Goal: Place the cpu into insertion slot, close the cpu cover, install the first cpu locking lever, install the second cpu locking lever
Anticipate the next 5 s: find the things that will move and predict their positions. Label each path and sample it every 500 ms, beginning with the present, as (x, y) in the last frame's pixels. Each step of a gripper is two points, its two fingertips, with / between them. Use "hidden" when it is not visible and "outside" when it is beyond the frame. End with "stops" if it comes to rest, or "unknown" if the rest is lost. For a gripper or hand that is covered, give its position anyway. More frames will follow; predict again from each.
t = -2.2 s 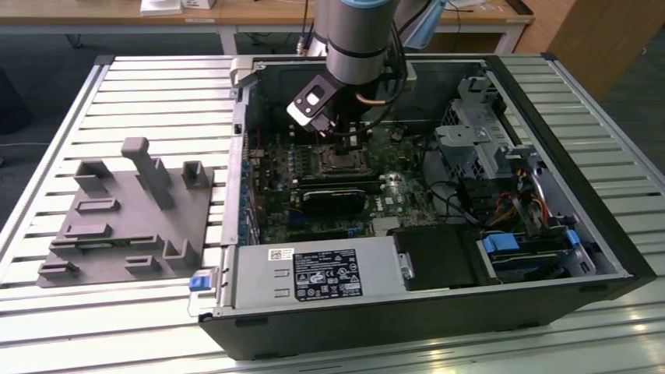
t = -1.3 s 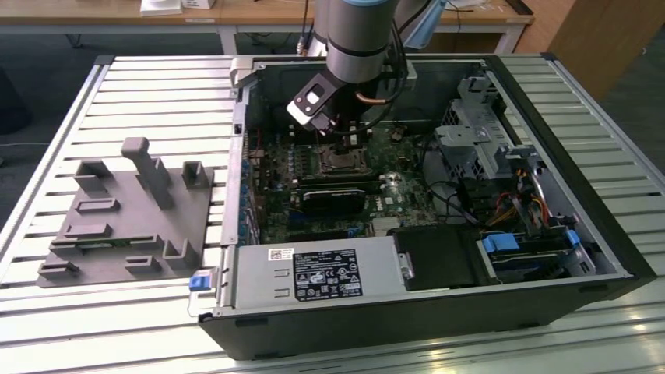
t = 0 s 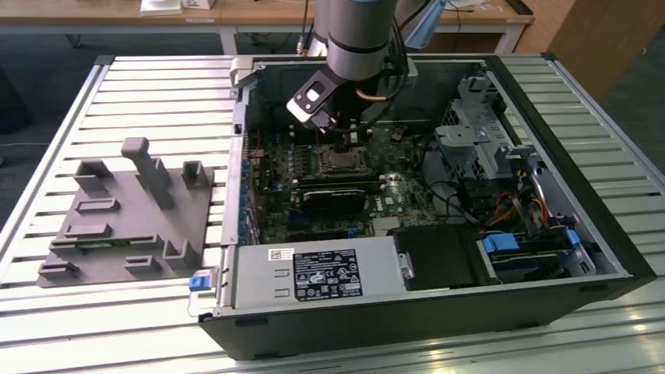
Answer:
gripper: (342, 157)/(342, 157) (342, 155)/(342, 155) (342, 153)/(342, 153) (342, 150)/(342, 150) (343, 145)/(343, 145) stops

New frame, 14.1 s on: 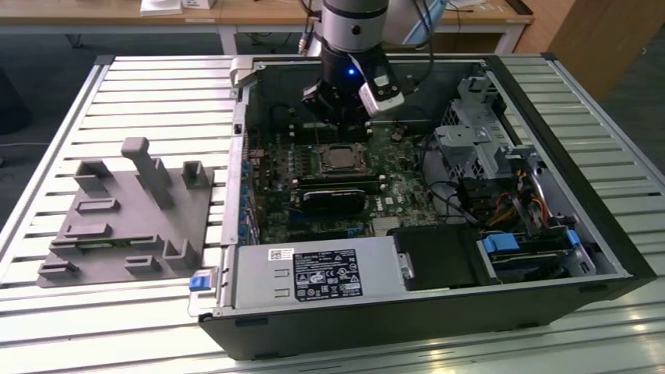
gripper: (341, 146)/(341, 146) (333, 146)/(333, 146) (326, 147)/(325, 147) (320, 146)/(320, 146) (317, 146)/(316, 146) (313, 146)/(313, 146) (311, 144)/(311, 144) (310, 139)/(309, 139) (309, 135)/(308, 135) (309, 132)/(308, 132) (314, 131)/(314, 131)

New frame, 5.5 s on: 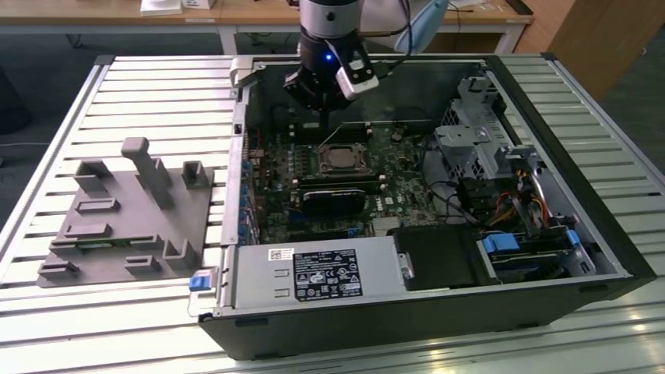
gripper: (324, 131)/(324, 131) (328, 131)/(328, 131) (327, 128)/(327, 128) (327, 130)/(327, 130) (329, 131)/(329, 131) (332, 132)/(332, 132) (337, 133)/(337, 133) (341, 134)/(340, 134) (343, 135)/(342, 135) (345, 138)/(344, 138) (346, 140)/(346, 140)

